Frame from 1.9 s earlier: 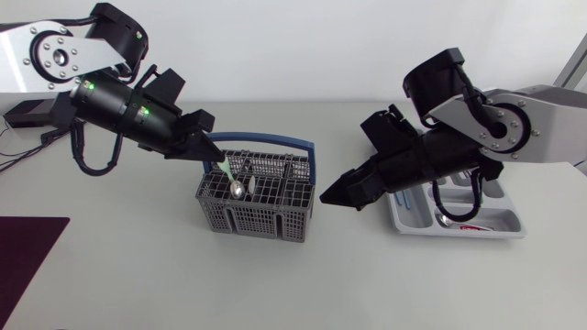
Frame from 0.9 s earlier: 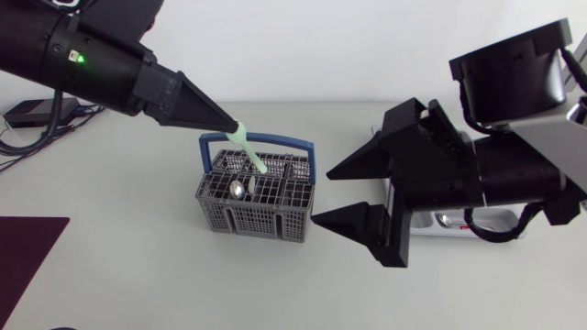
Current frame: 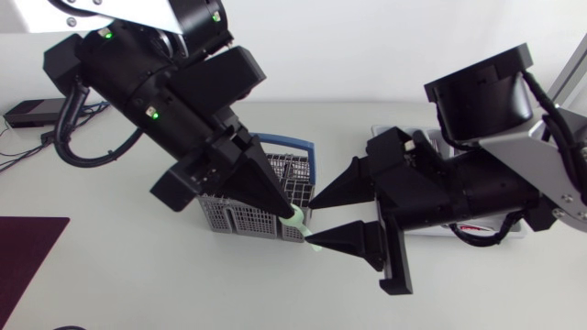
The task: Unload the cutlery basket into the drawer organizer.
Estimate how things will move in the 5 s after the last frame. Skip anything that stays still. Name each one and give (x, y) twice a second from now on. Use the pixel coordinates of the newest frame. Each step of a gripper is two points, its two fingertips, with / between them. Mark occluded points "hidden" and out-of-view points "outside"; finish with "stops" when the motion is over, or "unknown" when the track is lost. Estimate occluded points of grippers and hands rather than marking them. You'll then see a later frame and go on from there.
light green plastic spoon: (299, 225) (305, 225) (309, 238) (385, 223) (460, 207) (468, 214) (470, 224) (471, 227) hidden hidden hidden
metal spoon: hidden hidden hidden hidden (239, 199) (239, 199) (239, 199) (239, 199) (239, 199) (241, 199) (243, 186)
robot's left gripper: (288, 224)/(287, 231) (293, 222)/(292, 228) (298, 203)/(295, 232) (241, 151)/(249, 178) (221, 175)/(239, 193) (219, 183)/(239, 199) (215, 189)/(238, 202) (223, 187)/(248, 199) (236, 195)/(249, 202) (244, 198)/(248, 200) (240, 180)/(243, 181)
robot's right gripper: (303, 244)/(308, 209) (303, 237)/(303, 229) (309, 247)/(309, 247) (378, 229)/(378, 229) (456, 211)/(456, 211) (473, 212)/(473, 212) (466, 227)/(468, 209) (447, 228)/(456, 189) (398, 239)/(410, 194) (373, 244)/(385, 195) (354, 238)/(369, 187)

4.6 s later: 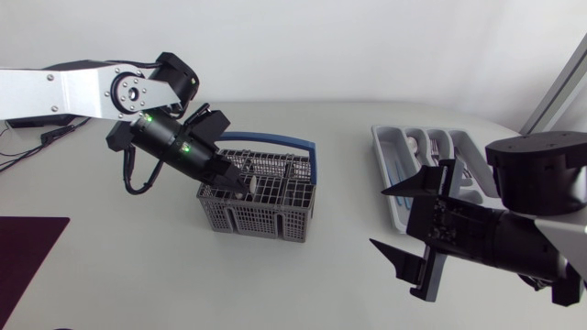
metal spoon: (241, 199) (244, 183) (246, 167) (274, 184) (303, 202) (331, 219) (343, 218) (400, 206) (439, 209) (459, 215) (465, 221)
robot's left gripper: (243, 197)/(247, 198) (238, 179)/(241, 180) (245, 161)/(249, 162) (302, 201)/(306, 206) (327, 224)/(330, 230) (334, 228)/(337, 234) (317, 195)/(335, 219) (244, 165)/(267, 184) (230, 173)/(255, 197) (209, 182)/(235, 205) (204, 181)/(230, 204)
robot's right gripper: (370, 244)/(383, 194) (351, 239)/(367, 187) (335, 238)/(349, 180) (329, 260)/(333, 210) (327, 242)/(328, 218) (326, 234)/(326, 227) (330, 235)/(330, 235) (399, 216)/(399, 215) (431, 212)/(431, 212) (461, 217)/(461, 217) (468, 227)/(470, 210)

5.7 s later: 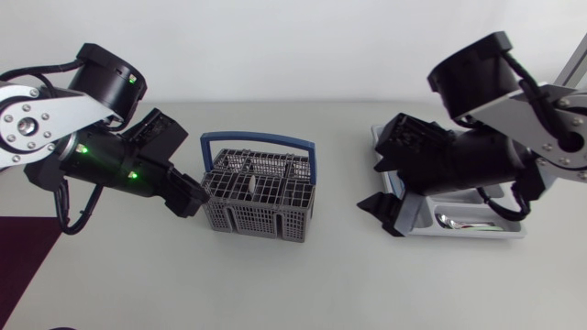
white plastic spoon: (253, 194) (254, 194) (262, 192) (267, 192) (267, 192) (267, 192) (267, 192) (268, 192) (270, 188) (273, 181) (277, 174)
grey cutlery basket with blue handle: (258, 191) (258, 190) (265, 188) (270, 186) (270, 186) (270, 186) (270, 186) (271, 186) (272, 186) (276, 185) (279, 184)
robot's left gripper: (188, 190)/(214, 212) (176, 186)/(202, 202) (191, 194)/(214, 210) (180, 175)/(205, 193) (190, 175)/(213, 198) (192, 191)/(213, 215) (192, 190)/(213, 214) (192, 189)/(214, 212) (192, 187)/(213, 211) (193, 189)/(215, 213) (194, 191)/(215, 216)
robot's right gripper: (358, 211)/(377, 172) (302, 215)/(327, 184) (306, 210)/(331, 185) (293, 191)/(325, 171) (262, 192)/(296, 181) (254, 183)/(276, 179) (260, 179)/(269, 178) (263, 179)/(266, 179) (263, 179)/(263, 179) (265, 168)/(265, 168) (274, 161)/(274, 161)

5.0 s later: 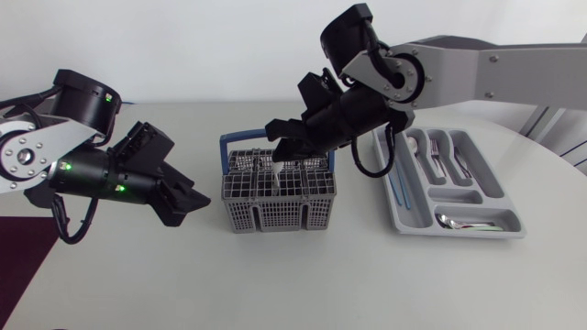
white plastic spoon: (277, 174) (280, 174) (301, 164) (395, 144) (461, 186) (476, 206) (469, 218) (470, 223) stops
robot's left gripper: (194, 191)/(215, 216) (205, 194)/(225, 222) (209, 196)/(229, 226) (212, 198)/(231, 228) (214, 198)/(232, 229) (213, 203)/(232, 234) (212, 205)/(230, 236) (201, 196)/(221, 222) (209, 196)/(228, 220) (213, 199)/(232, 222) (204, 184)/(226, 209)
robot's right gripper: (274, 161)/(274, 161) (279, 163)/(279, 163) (283, 157)/(283, 157) (399, 132)/(399, 132) (464, 185)/(464, 185) (480, 199)/(480, 199) (437, 212)/(456, 212) (374, 192)/(403, 185) (330, 203)/(359, 195) (335, 198)/(365, 191) (347, 184)/(383, 175)

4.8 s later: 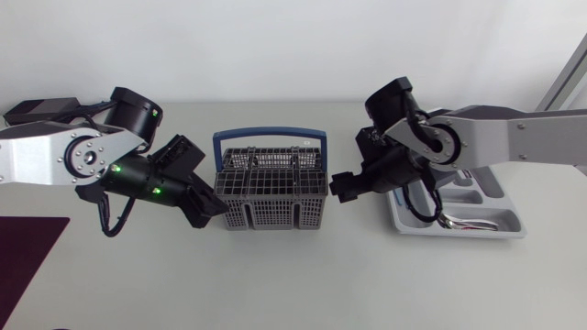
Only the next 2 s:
robot's left gripper: (214, 198)/(233, 222) (177, 163)/(204, 189) (117, 159)/(157, 180) (81, 180)/(130, 200) (78, 198)/(129, 208)
robot's right gripper: (338, 195)/(370, 187) (375, 168)/(418, 156) (433, 179)/(483, 165) (458, 189)/(514, 176) (461, 200)/(516, 195)

